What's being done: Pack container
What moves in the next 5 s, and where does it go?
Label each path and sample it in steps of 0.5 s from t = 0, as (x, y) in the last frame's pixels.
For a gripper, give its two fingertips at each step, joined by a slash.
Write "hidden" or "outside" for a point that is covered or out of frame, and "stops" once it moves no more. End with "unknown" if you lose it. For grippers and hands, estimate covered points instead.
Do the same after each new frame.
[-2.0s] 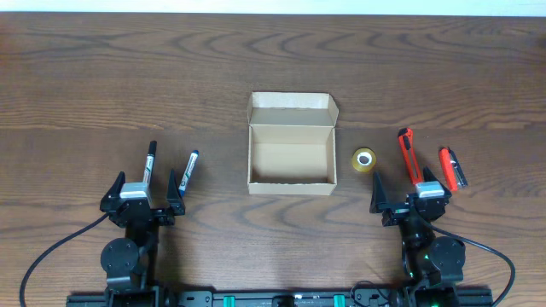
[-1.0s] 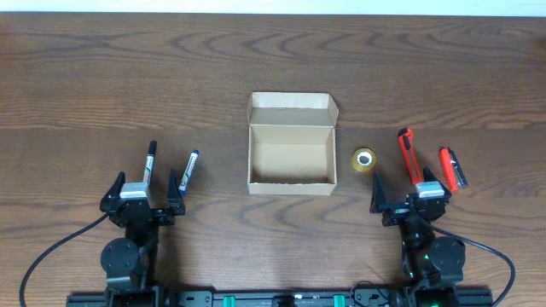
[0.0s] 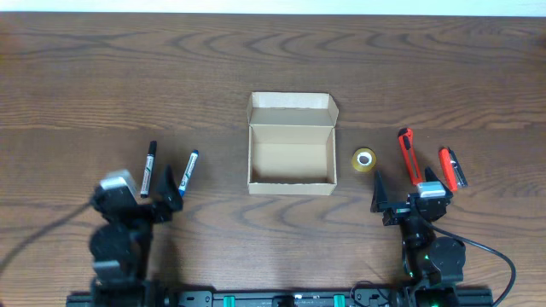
blue-capped marker: (186, 178) (186, 178) (186, 178) (186, 178) (186, 178) (186, 178) (186, 178) (186, 178) (186, 178) (194, 171) (221, 130)
robot's left gripper: (125, 177)/(168, 169) (124, 79)/(173, 80) (130, 96)/(176, 104) (146, 138)/(188, 146) (156, 145)/(196, 152) (169, 178)/(204, 182) (169, 180)/(203, 185) (167, 168)/(200, 175) (173, 172)/(197, 176) (194, 177)/(195, 178) (213, 144)/(215, 144)
robot's right gripper: (379, 173)/(425, 169) (378, 174)/(423, 170) (374, 179)/(417, 177) (386, 176)/(429, 178) (411, 174)/(454, 186) stops

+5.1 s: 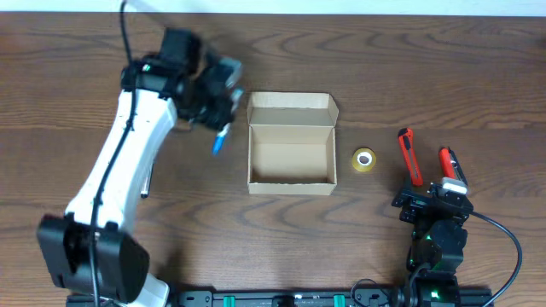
blue-capped marker: (227, 122) hidden (293, 149) (282, 163) stops
black-capped marker: (148, 170) (148, 170) (148, 170) (148, 170) (148, 170) (148, 170) (148, 170) (148, 170) (148, 170) (156, 170) (196, 165)
robot's left gripper: (226, 121)/(227, 121) (287, 121)/(287, 122) (298, 148)/(298, 150) (287, 157)/(286, 167) (281, 137)/(284, 155) (140, 94)/(175, 108) (126, 142)/(156, 145) (131, 164)/(161, 165) (138, 169)/(166, 169) (156, 168)/(157, 168) (180, 138)/(181, 138)

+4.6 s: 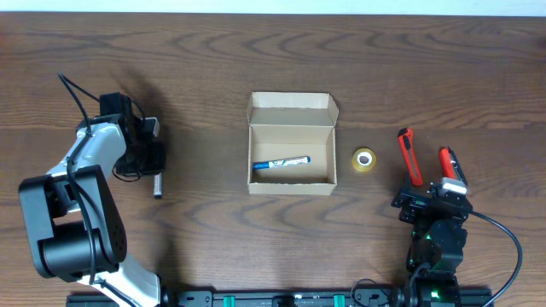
black-capped marker: (158, 170) (205, 163) (252, 157) (289, 156) (287, 171) hidden (288, 182) stops
robot's left gripper: (159, 169)/(160, 169) (192, 115)/(193, 115) (281, 129)/(281, 130) (293, 150)/(293, 152) (288, 159)/(288, 168) (279, 128)/(283, 154) (137, 87)/(159, 94) (116, 101)/(138, 103) (134, 126)/(152, 126) stops
robot's right gripper: (409, 174)/(453, 186) (409, 174)/(453, 185) (409, 174)/(453, 185) (409, 174)/(453, 185) (409, 174)/(453, 185) (409, 174)/(453, 185) (410, 164)/(459, 170) (385, 138)/(430, 134) (371, 157)/(397, 159) (363, 150)/(389, 150) (366, 163)/(393, 164)

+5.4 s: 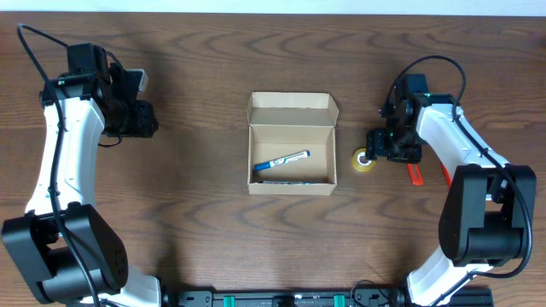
yellow tape roll: (364, 159) (364, 159) (364, 160) (365, 162) (368, 158) (332, 124) (306, 135) (301, 157) (298, 163) (296, 170) (296, 170)
robot's right gripper: (368, 157)/(395, 160) (368, 151)/(394, 154) (367, 154)/(393, 157) (369, 163)/(389, 166) (377, 160)/(377, 160) (355, 74)/(355, 74) (304, 140)/(304, 140) (296, 155)/(296, 155) (293, 163)/(293, 163) (293, 165)/(296, 150) (368, 116)/(408, 91)

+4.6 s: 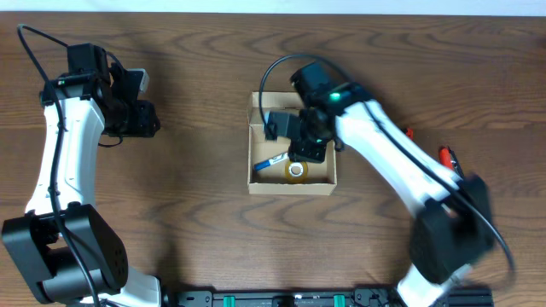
red utility knife: (410, 157) (410, 157) (410, 157) (410, 157) (410, 157) (410, 157) (404, 156) (376, 83) (314, 106) (291, 141) (287, 153)
robot's right gripper: (292, 159)/(295, 141) (384, 123)/(426, 103) (411, 139)/(447, 130) (396, 161)/(426, 155) (392, 163)/(421, 157) (397, 164)/(423, 160) (406, 160)/(406, 160) (383, 106)/(383, 105) (302, 117)/(303, 116) (297, 149)/(297, 148) (290, 155)/(290, 155)

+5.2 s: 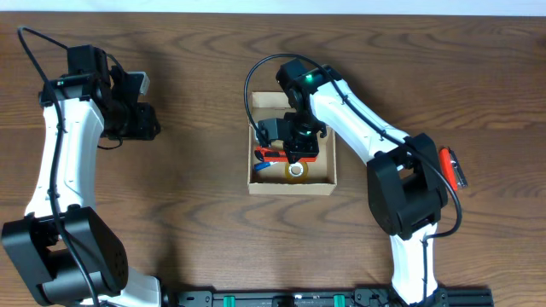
robot's right gripper: (290, 158)/(290, 157) (291, 163)/(291, 152) (294, 124)/(296, 117) (448, 104)/(502, 92) (481, 131)/(534, 135) (448, 161)/(491, 157) (440, 158)/(479, 153) (437, 162)/(471, 158) (440, 168)/(473, 166) (435, 176)/(467, 174) (447, 173)/(451, 173)

